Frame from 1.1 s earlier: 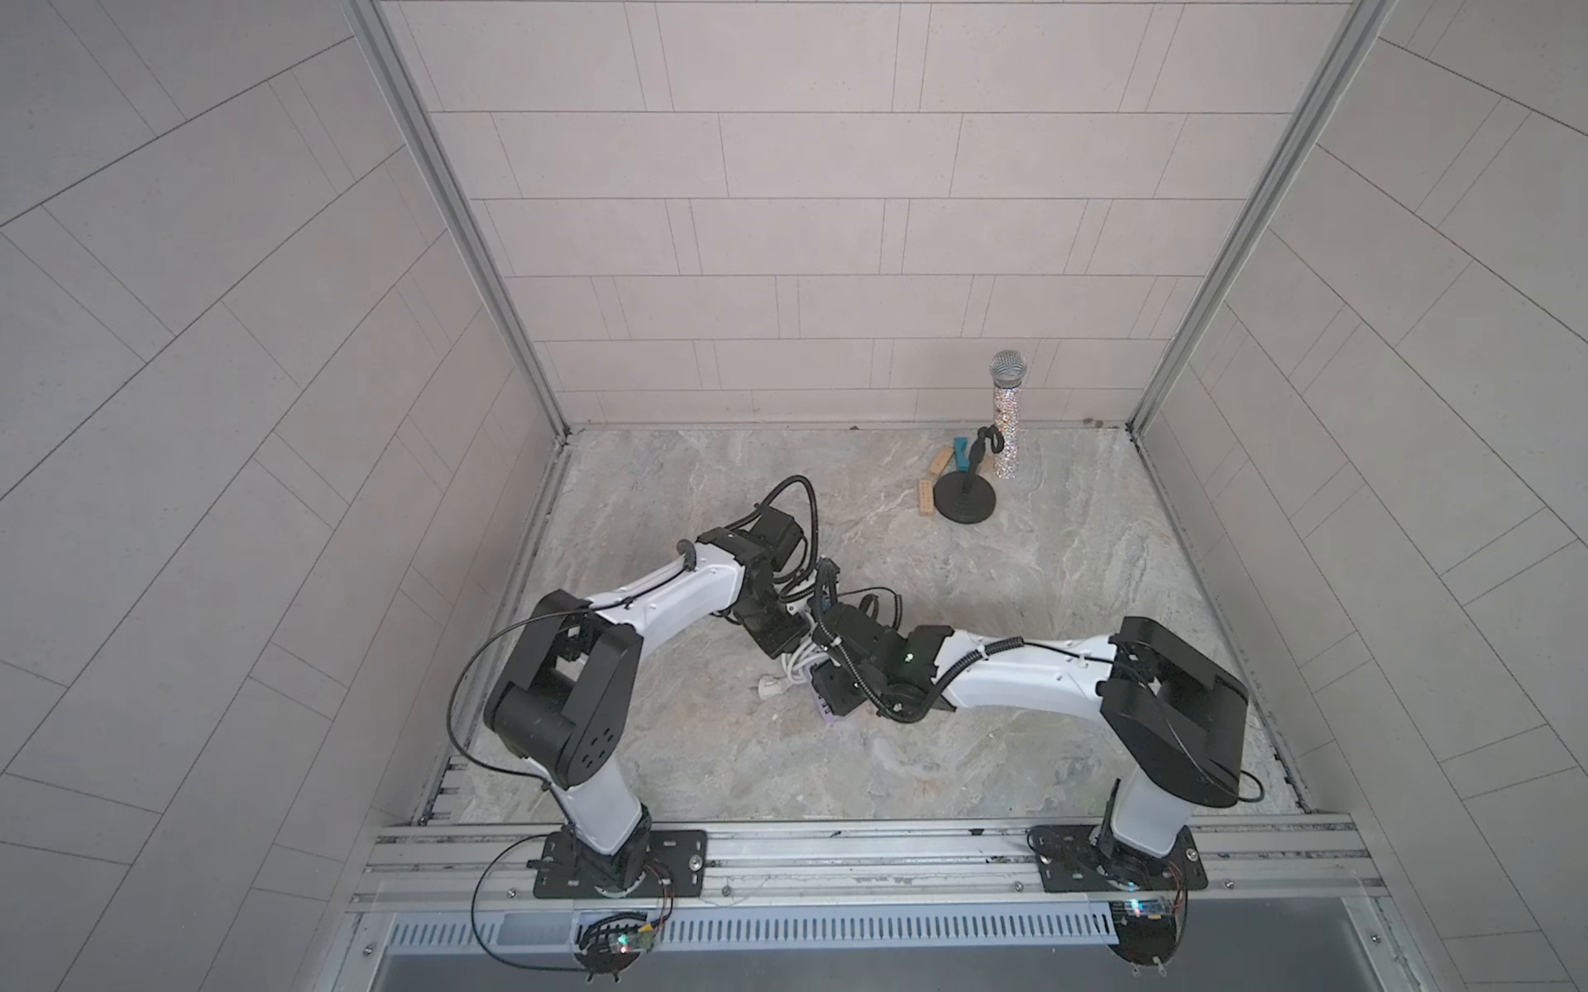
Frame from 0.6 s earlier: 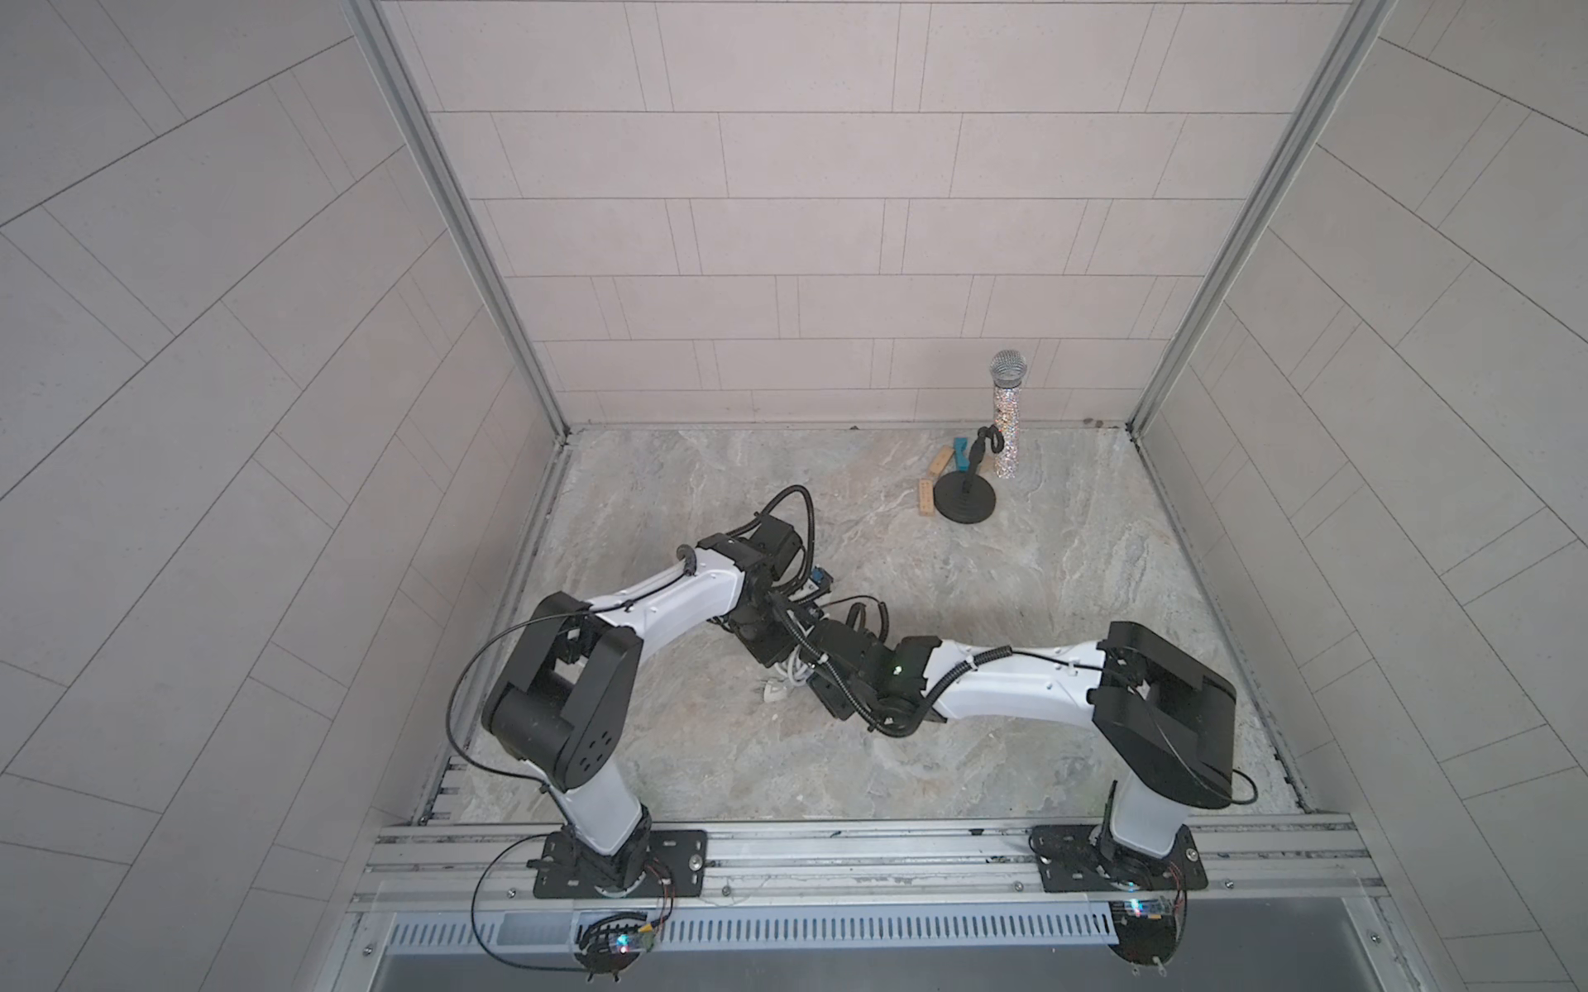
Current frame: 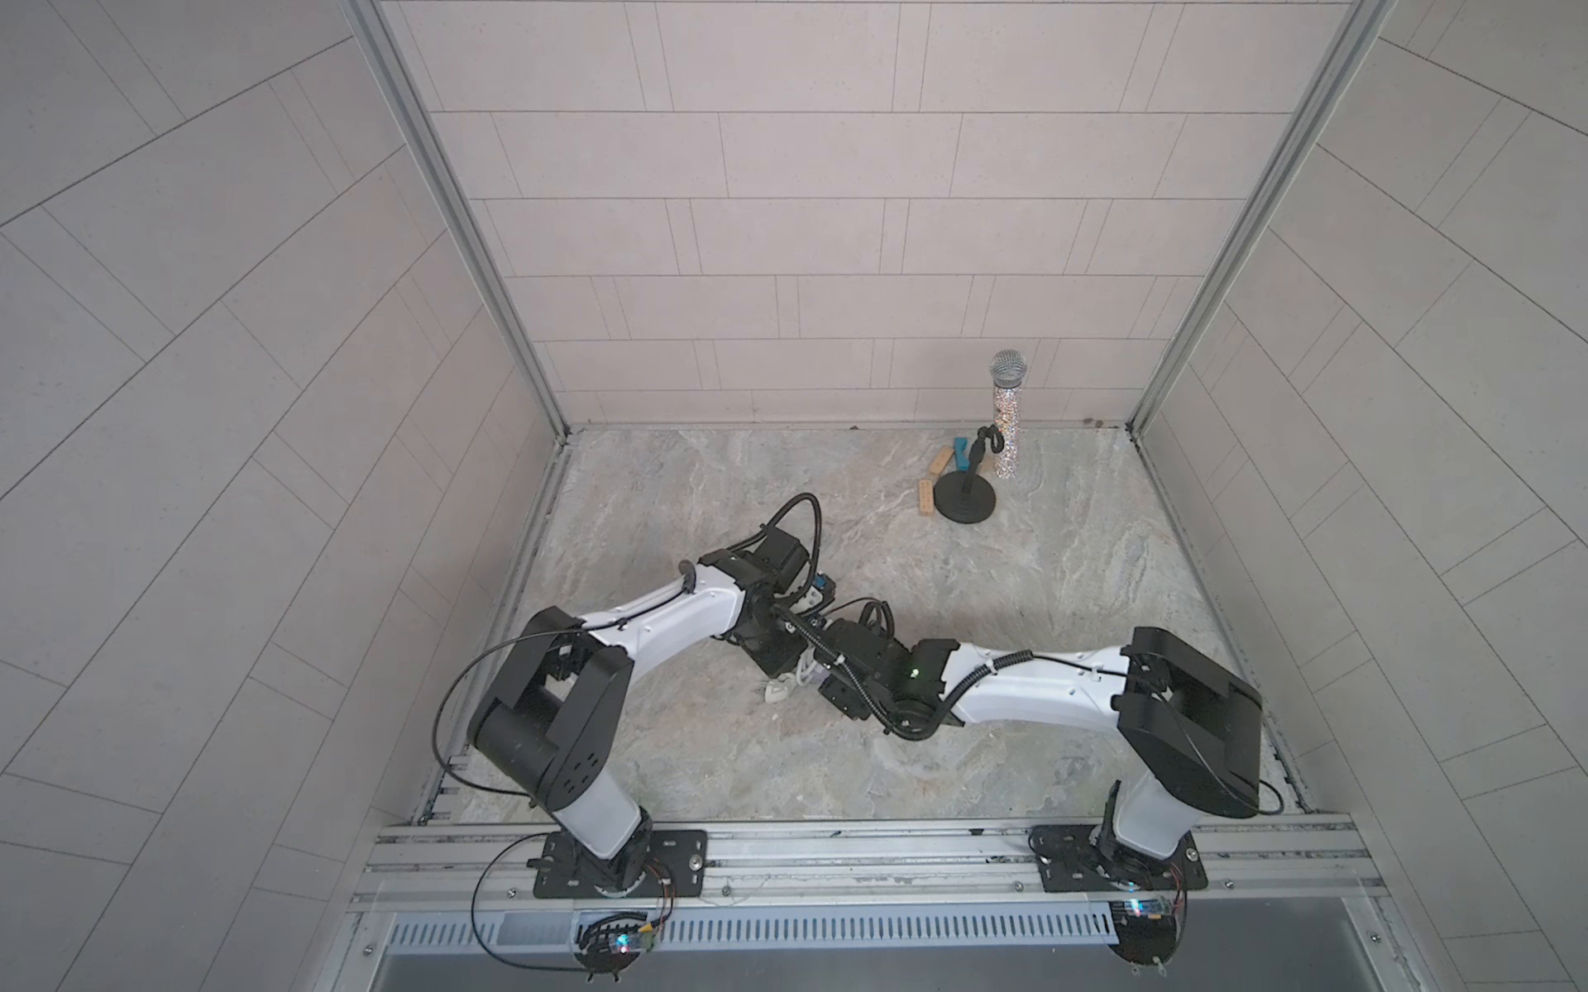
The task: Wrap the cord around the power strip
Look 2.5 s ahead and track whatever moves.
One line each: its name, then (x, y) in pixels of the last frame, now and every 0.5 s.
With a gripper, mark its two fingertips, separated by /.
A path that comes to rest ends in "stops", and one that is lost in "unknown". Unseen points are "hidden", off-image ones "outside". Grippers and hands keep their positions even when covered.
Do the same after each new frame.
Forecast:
left gripper: (789, 672)/(809, 652) (778, 653)/(800, 634) (747, 624)/(769, 605) (660, 568)/(682, 568) (670, 578)/(692, 578) (672, 573)/(695, 573)
right gripper: (816, 680)/(836, 662) (823, 676)/(842, 658) (863, 648)/(881, 629) (1007, 565)/(1032, 560) (1022, 585)/(1047, 585) (1020, 570)/(1045, 573)

